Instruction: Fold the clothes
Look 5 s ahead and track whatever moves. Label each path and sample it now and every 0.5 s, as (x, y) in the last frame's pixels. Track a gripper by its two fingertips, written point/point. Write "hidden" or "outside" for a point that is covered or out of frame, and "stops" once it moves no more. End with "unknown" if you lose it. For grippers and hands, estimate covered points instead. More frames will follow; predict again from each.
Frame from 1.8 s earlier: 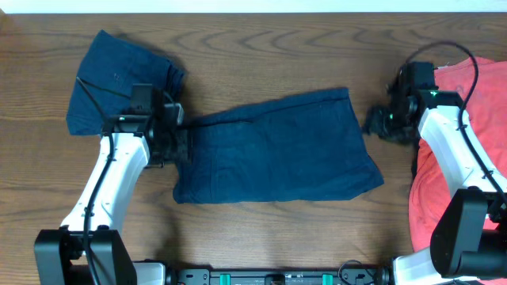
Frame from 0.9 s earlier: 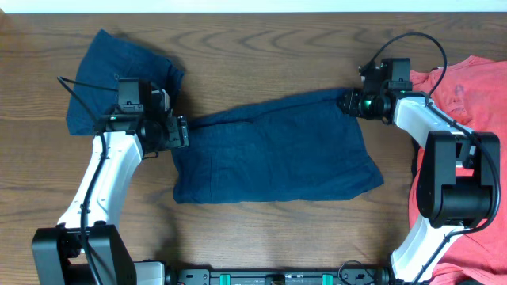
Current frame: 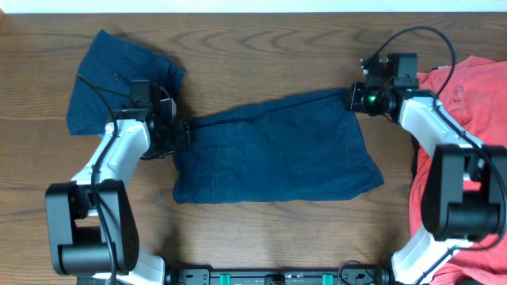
navy blue shorts: (280, 154) (285, 153) (292, 150) (292, 149) (293, 145) (293, 141) (293, 139) (291, 140) (297, 145) (304, 148) (304, 149)
robot's left gripper: (168, 147)/(190, 143) (177, 144)/(190, 141) (171, 140)/(195, 135) (188, 133)/(194, 133) (187, 121)/(187, 121) (184, 119)/(198, 118) (179, 141)/(199, 137) (183, 159)/(199, 155) (187, 164)/(188, 164) (200, 161)/(212, 158) (204, 192)/(220, 190)
robot's right gripper: (343, 95)/(343, 95) (363, 85)/(363, 85) (365, 86)/(365, 86) (365, 86)/(365, 86) (366, 72)/(366, 72) (358, 64)/(375, 69) (367, 109)/(388, 118) (366, 161)/(385, 168) (384, 182)/(385, 182) (373, 154)/(386, 160) (359, 160)/(371, 165)

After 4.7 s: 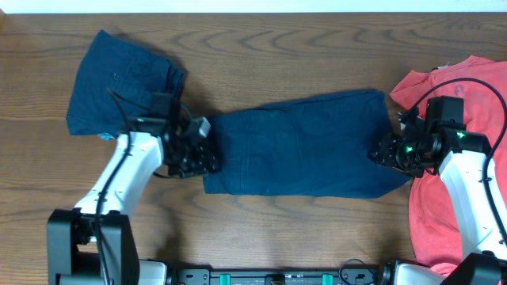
navy blue shorts: (305, 148) (304, 149) (301, 150) (297, 151) (294, 152) (290, 153) (287, 154) (285, 155) (287, 155) (295, 154) (295, 154)
robot's left gripper: (209, 171)/(221, 170) (205, 190)/(212, 189) (206, 183)/(206, 183) (180, 182)/(198, 177) (225, 144)/(226, 144) (252, 178)/(252, 178) (225, 167)/(225, 167) (256, 131)/(257, 131) (245, 129)/(246, 129) (211, 125)/(214, 125) (187, 148)/(209, 145)
robot's right gripper: (369, 154)/(383, 160) (358, 162)/(366, 165) (368, 190)/(368, 190) (371, 158)/(377, 161) (320, 151)/(323, 151) (318, 170)/(318, 170) (352, 163)/(352, 163) (310, 128)/(310, 128) (310, 132)/(310, 132) (378, 134)/(382, 136) (355, 155)/(360, 157)

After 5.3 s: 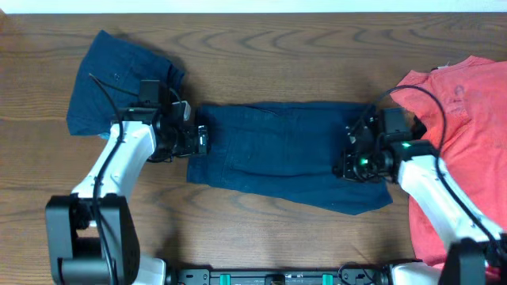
navy blue shorts: (295, 154) (298, 154) (310, 154) (318, 154) (306, 155) (275, 152) (270, 139) (264, 140) (260, 139) stops
robot's left gripper: (176, 152)/(209, 148) (187, 153)/(213, 148) (205, 151)/(227, 147) (230, 155)/(243, 151) (243, 169)/(243, 169) (203, 136)/(204, 136) (211, 137)/(212, 137) (201, 143)/(202, 143) (205, 135)/(206, 135) (237, 122)/(238, 121) (202, 139)/(203, 139)
robot's right gripper: (334, 170)/(334, 170) (344, 183)/(344, 183) (358, 180)/(358, 180) (363, 178)/(363, 178) (365, 178)/(365, 178) (375, 173)/(375, 173) (353, 148)/(353, 148) (338, 171)/(338, 171) (334, 179)/(334, 179) (334, 179)/(334, 179) (336, 148)/(336, 148)

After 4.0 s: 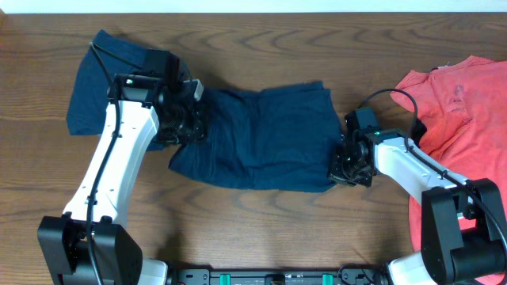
navy blue shorts: (260, 139) (259, 139) (259, 138) (258, 141) (257, 156) (260, 158) (265, 157) (279, 150) (287, 146) (295, 141) (303, 136)
robot's left gripper: (205, 135)/(206, 135) (237, 122)/(238, 121) (202, 139)/(203, 139) (193, 145)/(194, 145) (186, 167)/(187, 167) (199, 160)/(199, 160) (200, 156)/(201, 156) (235, 142)/(236, 142) (283, 127)/(285, 127) (311, 130)/(326, 133) (296, 142)/(311, 145)
robot's right gripper: (334, 179)/(334, 179) (334, 179)/(334, 179) (336, 148)/(336, 148) (334, 165)/(334, 165) (343, 197)/(343, 197) (330, 156)/(330, 156) (335, 181)/(335, 181) stops

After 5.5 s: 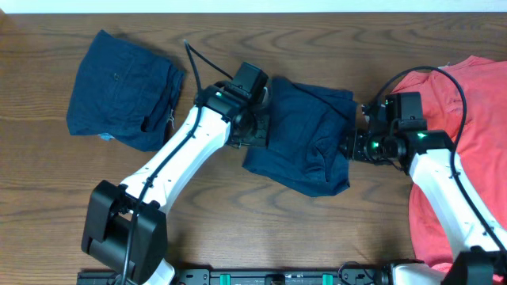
navy blue shorts: (304, 136) (303, 136) (300, 135) (313, 140) (321, 145) (322, 145) (322, 145) (323, 145) stops
robot's left gripper: (249, 137)/(268, 140) (245, 135)/(265, 138) (245, 135)/(265, 138) (243, 135)/(263, 138) (242, 134)/(262, 138) (250, 141)/(270, 144) (267, 166)/(287, 172) (257, 173)/(268, 176) (254, 149)/(271, 152) (282, 163)/(297, 168) (284, 181)/(287, 181)
robot's right gripper: (339, 145)/(353, 148) (318, 147)/(328, 150) (314, 149)/(315, 149) (319, 131)/(319, 131) (357, 159)/(367, 162) (346, 150)/(366, 156) (337, 182)/(345, 184) (355, 178)/(357, 179) (342, 172)/(354, 174) (355, 197)/(355, 197) (355, 194)/(355, 194)

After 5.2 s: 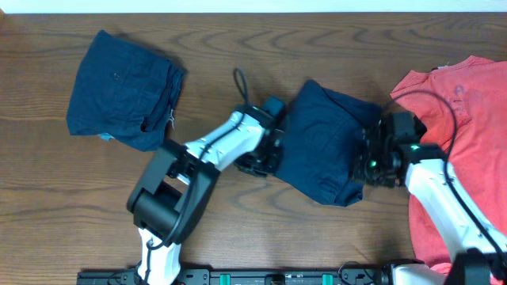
navy blue shorts: (326, 142) (322, 143) (326, 142) (326, 146) (326, 146) (319, 140) (309, 130) (309, 130) (310, 129) (312, 134) (319, 149)
robot's left gripper: (263, 177)/(266, 178) (235, 144)/(242, 144) (278, 155)/(289, 159) (276, 158)/(288, 162) (294, 166)/(296, 166) (281, 137)/(281, 137) (254, 130)/(269, 127) (240, 160)/(271, 153) (262, 159)/(286, 145) (284, 157)/(290, 153) (283, 182)/(285, 180)
robot's right gripper: (351, 171)/(351, 171) (353, 127)/(359, 128) (367, 138)/(367, 138) (368, 145)/(368, 145) (361, 135)/(362, 135) (349, 133)/(351, 133) (345, 140)/(346, 140) (342, 143)/(342, 143) stops

